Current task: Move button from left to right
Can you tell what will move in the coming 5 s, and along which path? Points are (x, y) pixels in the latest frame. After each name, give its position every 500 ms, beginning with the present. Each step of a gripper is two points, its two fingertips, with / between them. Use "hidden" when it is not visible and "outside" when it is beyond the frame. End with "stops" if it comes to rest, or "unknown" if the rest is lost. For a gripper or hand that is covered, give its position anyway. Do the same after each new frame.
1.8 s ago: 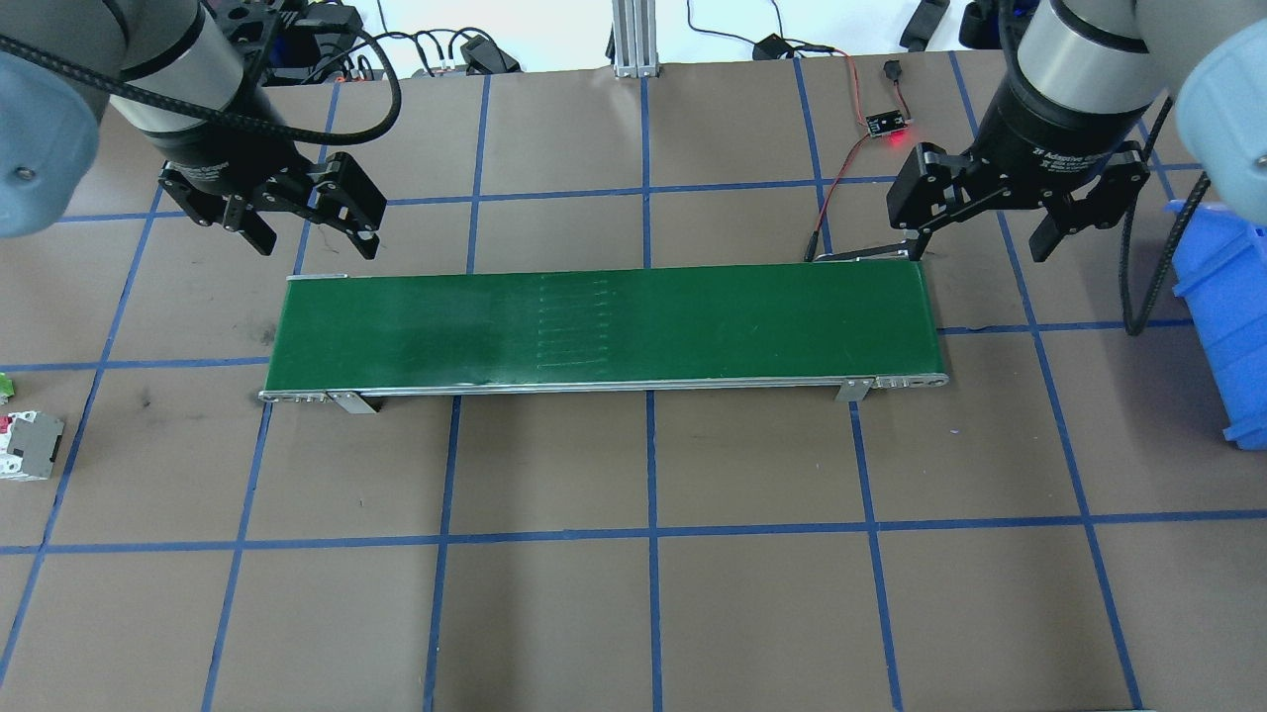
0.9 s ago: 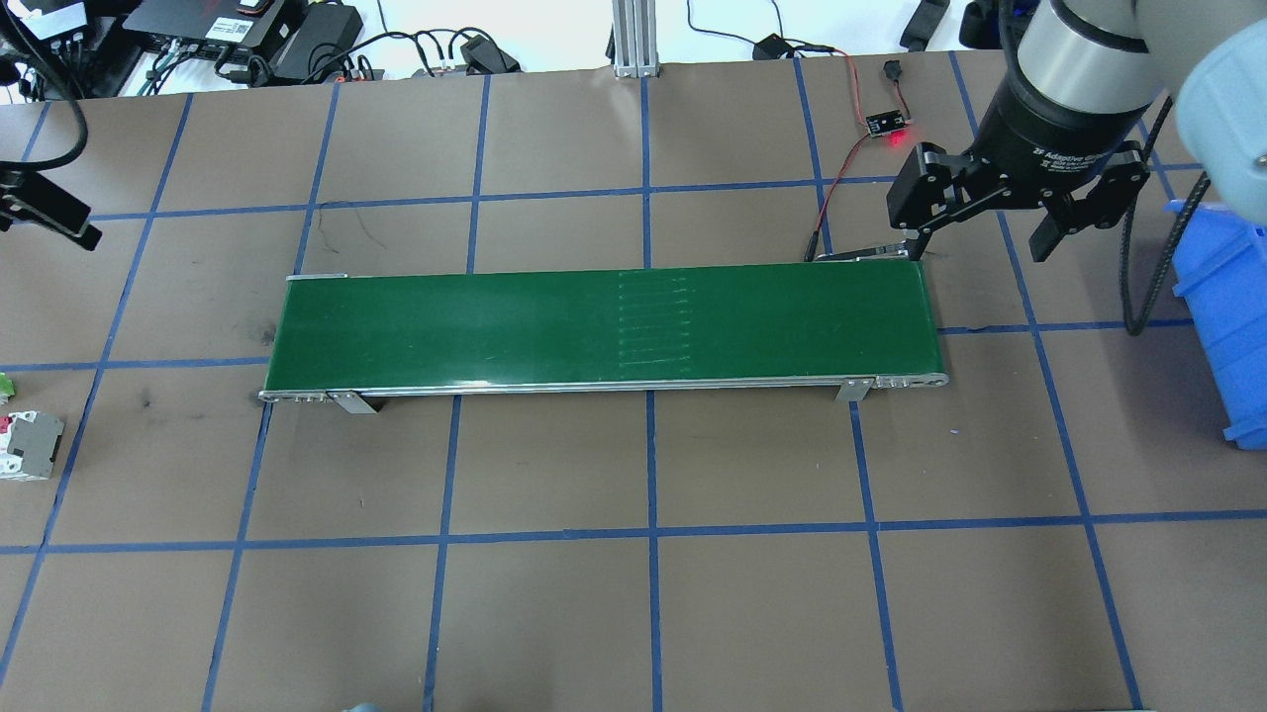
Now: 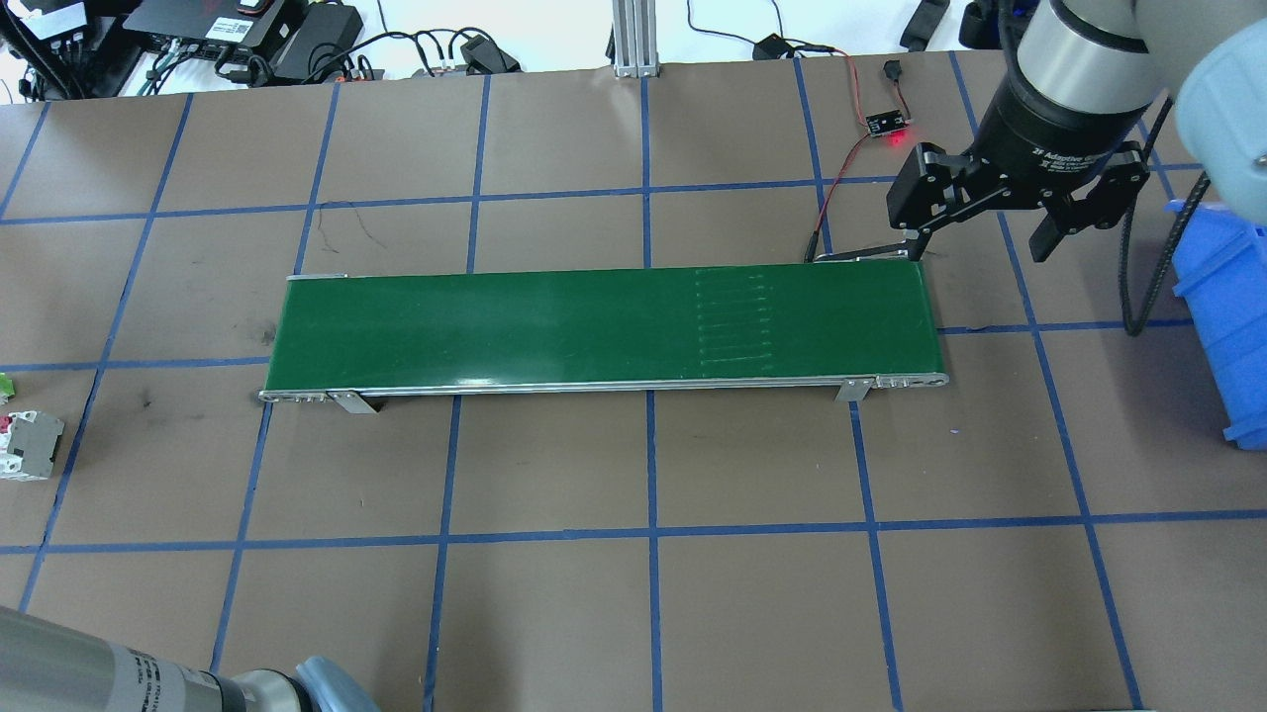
green push button: (2, 390) (2, 390) (2, 390) (2, 390) (2, 390) (2, 390) (2, 390) (2, 390) hidden hidden (188, 210)
right gripper: (913, 257)/(1037, 259) (913, 257)/(1037, 259) (913, 257)/(1037, 259) (913, 257)/(1037, 259) (913, 257)/(1037, 259) (913, 256)/(1037, 258) (911, 251)/(1036, 253) (902, 251)/(1024, 253) (897, 250)/(1017, 252) stops

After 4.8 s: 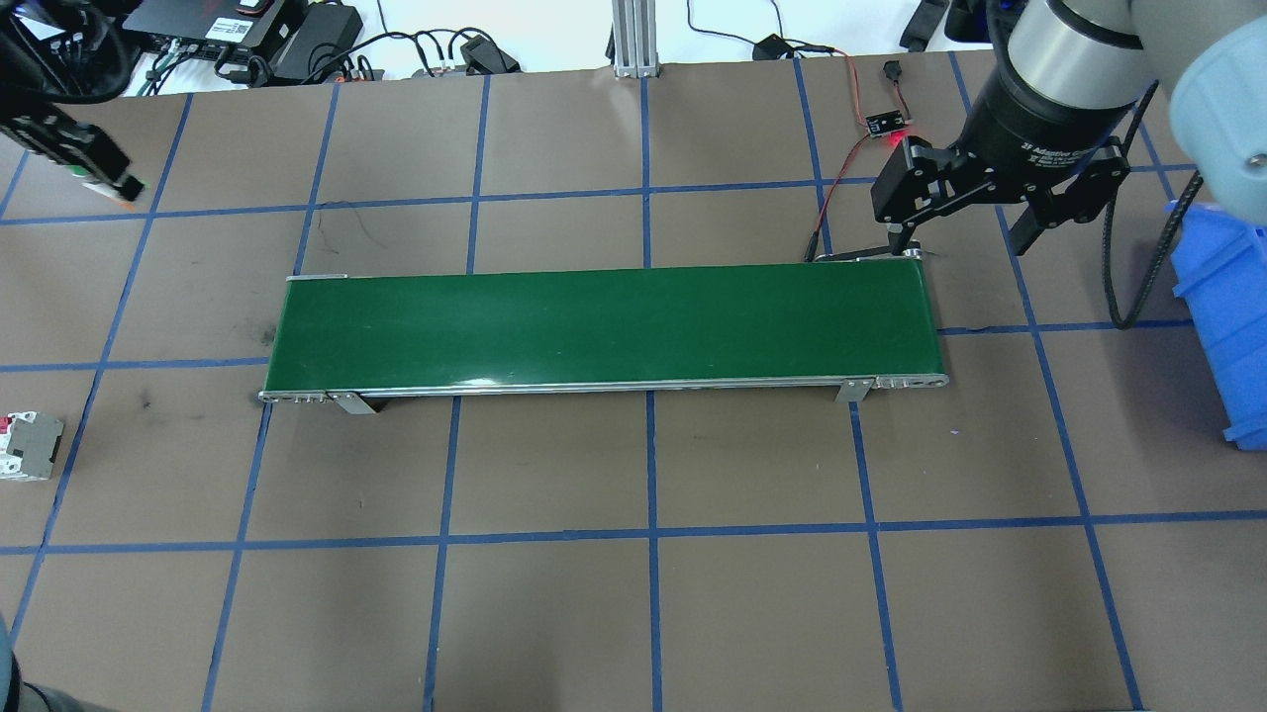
green push button: (95, 180) (262, 246) (305, 297) (321, 312) (349, 312) (395, 310) (461, 308) (505, 306) (551, 305) (593, 305) (638, 303)
left gripper: (79, 174)/(131, 198) (244, 241)/(287, 254) (286, 293)/(326, 305) (287, 306)/(335, 320) (264, 306)/(334, 313) (238, 294)/(328, 298) (225, 284)/(320, 288) stops
right gripper: (897, 251)/(1016, 253) (892, 243)/(1012, 245) (891, 243)/(1012, 245) (893, 243)/(1013, 245) (897, 243)/(1016, 245) (897, 243)/(1016, 245) (894, 244)/(1012, 245) (870, 248)/(978, 248) (838, 265)/(933, 268) (796, 266)/(882, 282) (769, 263)/(848, 292)

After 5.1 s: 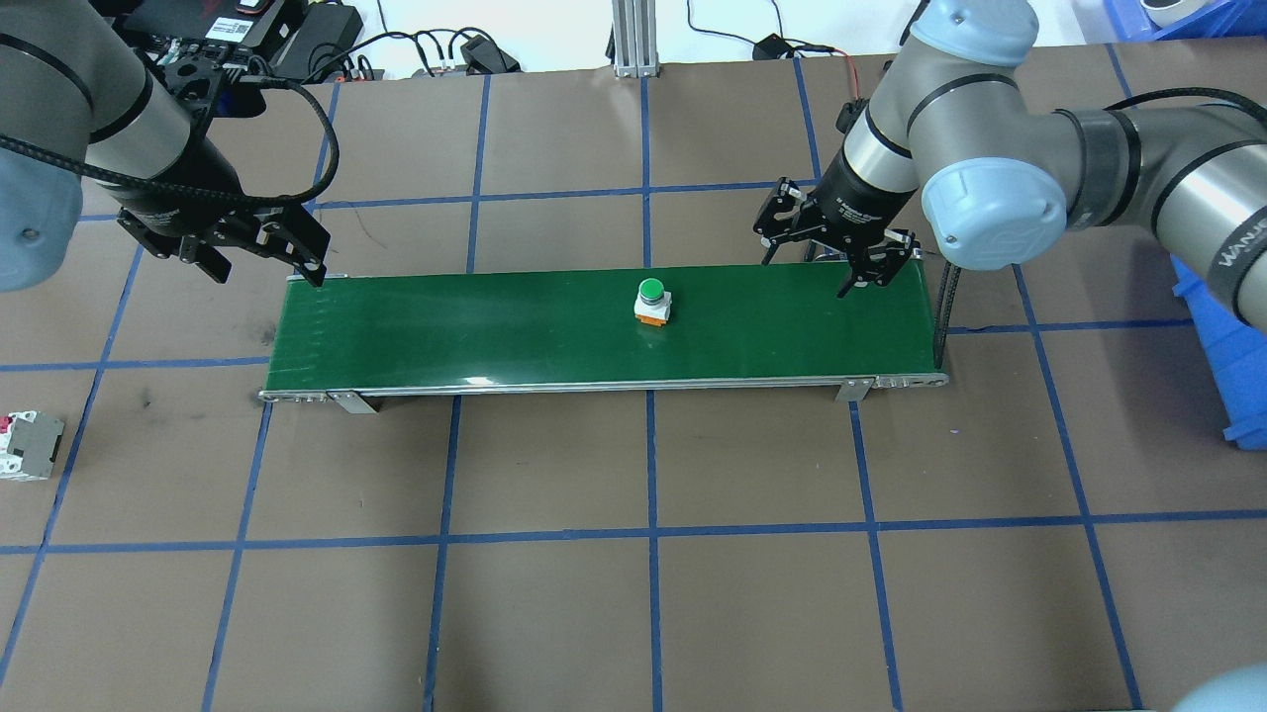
green push button: (651, 303) (696, 301) (752, 299) (794, 288) (888, 255) (1053, 228) (1212, 235) hidden hidden hidden hidden
left gripper: (220, 279)/(317, 283) (220, 279)/(317, 283) (221, 280)/(318, 284) (228, 283)/(325, 286) (232, 282)/(327, 284) (223, 280)/(319, 282) (210, 277)/(308, 279) (192, 282)/(294, 288) stops
right gripper: (764, 263)/(841, 295) (722, 261)/(799, 299) (724, 273)/(792, 304) (767, 282)/(819, 294) (866, 254)/(913, 260) (1030, 230)/(1079, 231) (1192, 238)/(1239, 237) outside outside outside outside

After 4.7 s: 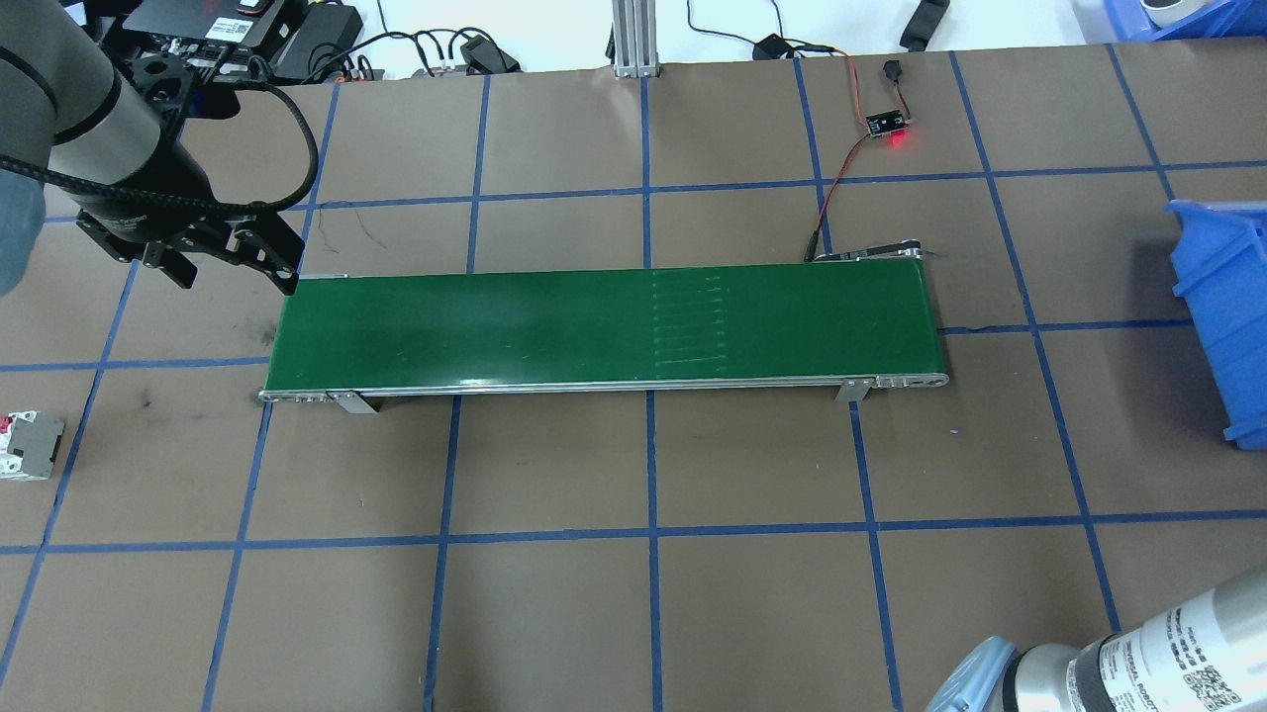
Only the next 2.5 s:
right gripper: outside outside outside outside (1016, 246)/(1136, 230) (824, 249)/(940, 241)

